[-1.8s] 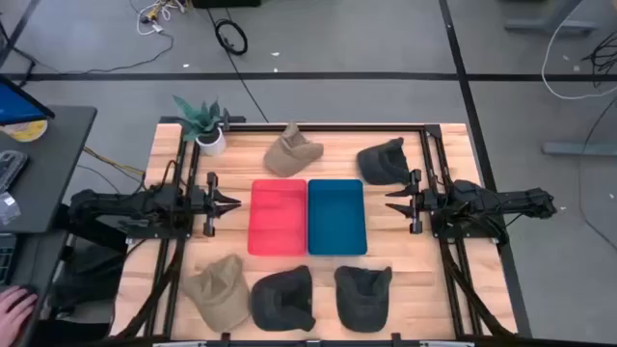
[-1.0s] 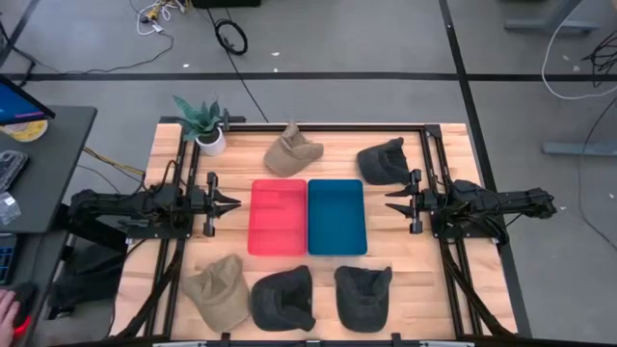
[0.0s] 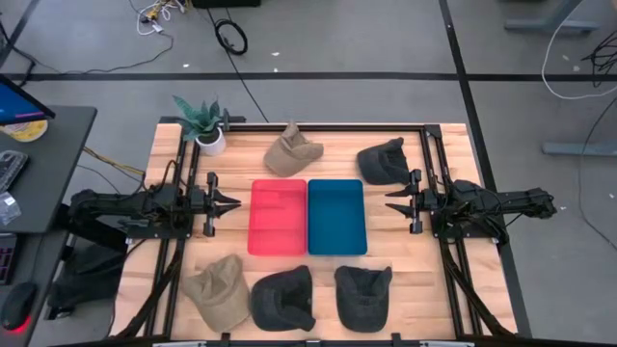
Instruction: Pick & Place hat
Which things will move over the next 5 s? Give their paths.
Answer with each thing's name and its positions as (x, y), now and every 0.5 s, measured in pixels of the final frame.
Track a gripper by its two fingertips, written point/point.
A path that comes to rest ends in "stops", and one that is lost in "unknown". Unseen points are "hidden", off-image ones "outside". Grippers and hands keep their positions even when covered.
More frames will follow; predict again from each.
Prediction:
robot's right gripper: (386, 204)/(386, 196) (386, 204)/(386, 196) (386, 204)/(386, 196) (386, 204)/(386, 196) (386, 204)/(386, 196) (386, 204)/(386, 196) (386, 204)/(386, 196) (386, 204)/(386, 196) (386, 204)/(386, 196) (386, 203)/(387, 194) (444, 162)/(446, 154)

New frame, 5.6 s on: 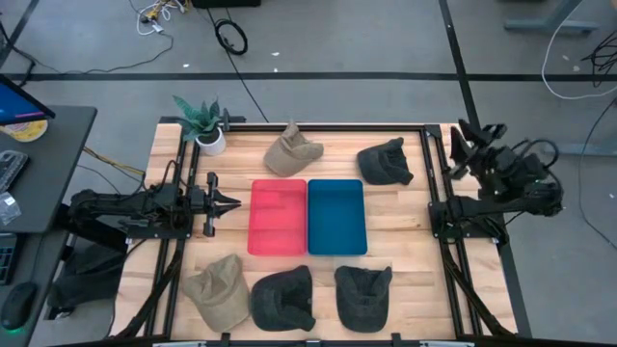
robot's right gripper: (451, 127)/(458, 120) (440, 101)/(449, 96) (446, 100)/(456, 98) (438, 108)/(446, 106) (473, 71)/(482, 68) (495, 39)/(504, 35) (501, 45)/(509, 35) (465, 106)/(466, 91) (411, 103)/(415, 94) (399, 113)/(406, 111) (388, 143)/(396, 142)

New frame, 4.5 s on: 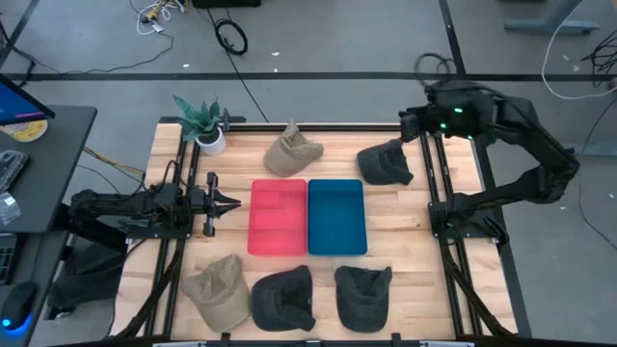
black baseball cap: (385, 163) (385, 163) (385, 163) (385, 163) (385, 163) (384, 162) (382, 161) (382, 157) (384, 150) (364, 150) (347, 181)
robot's right gripper: (399, 113)/(406, 111) (388, 143)/(396, 142) (381, 158)/(388, 157) (382, 159)/(388, 158) (381, 162)/(387, 161) (379, 161)/(385, 159) (377, 158)/(382, 156) (380, 160)/(384, 159) (382, 153)/(382, 153) (373, 149)/(373, 149) (359, 189)/(359, 189)

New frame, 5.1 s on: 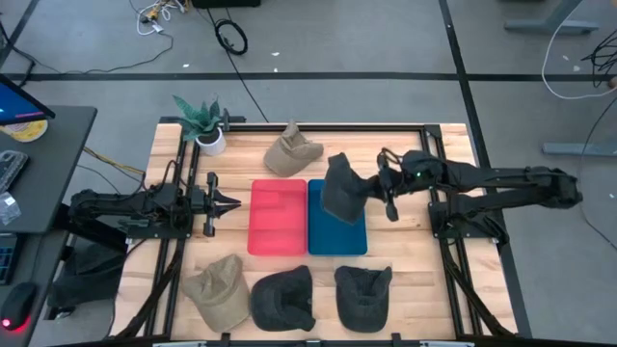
black baseball cap: (344, 189) (337, 210) (334, 219) stops
robot's right gripper: (357, 194)/(357, 194) (345, 212)/(345, 212) (341, 219)/(341, 219) (341, 222)/(341, 221) (343, 223)/(342, 218) (344, 219)/(345, 213) (351, 237)/(352, 231) (353, 263)/(354, 256) (363, 289)/(363, 281) (368, 307)/(367, 300) (365, 312)/(364, 298)

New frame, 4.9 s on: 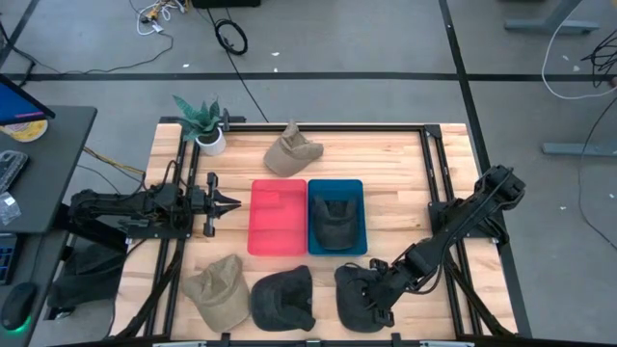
black baseball cap: (362, 298) (362, 298) (362, 298) (356, 284) (348, 267) (339, 251) (338, 221) (336, 222) stops
robot's right gripper: (365, 311)/(365, 299) (363, 310)/(363, 293) (366, 309)/(366, 295) (370, 309)/(370, 308) (362, 311)/(362, 311) (349, 261)/(349, 261) (346, 228)/(346, 228) (344, 227)/(344, 227) (339, 233)/(339, 233) (338, 234)/(337, 230) (338, 235)/(336, 224)

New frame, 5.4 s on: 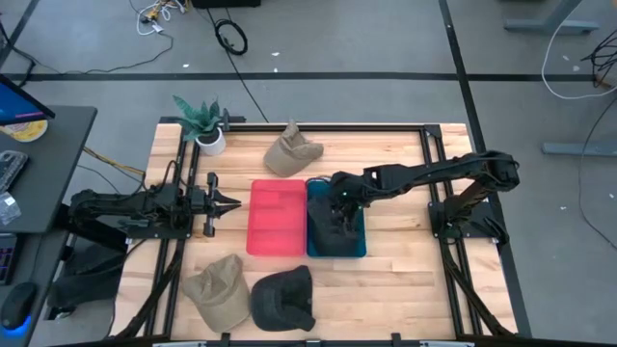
black baseball cap: (283, 300) (283, 300) (283, 300) (283, 300) (283, 300) (283, 300) (283, 300) (283, 300) (283, 304) (284, 290) (288, 249)
robot's right gripper: (331, 225)/(330, 212) (315, 204)/(317, 191) (317, 207)/(319, 194) (319, 243)/(318, 228) (300, 278)/(293, 261) (292, 287)/(285, 271) (288, 292)/(280, 278) (285, 296)/(276, 283) (283, 294)/(279, 287) (277, 288)/(277, 287) (311, 233)/(311, 233)

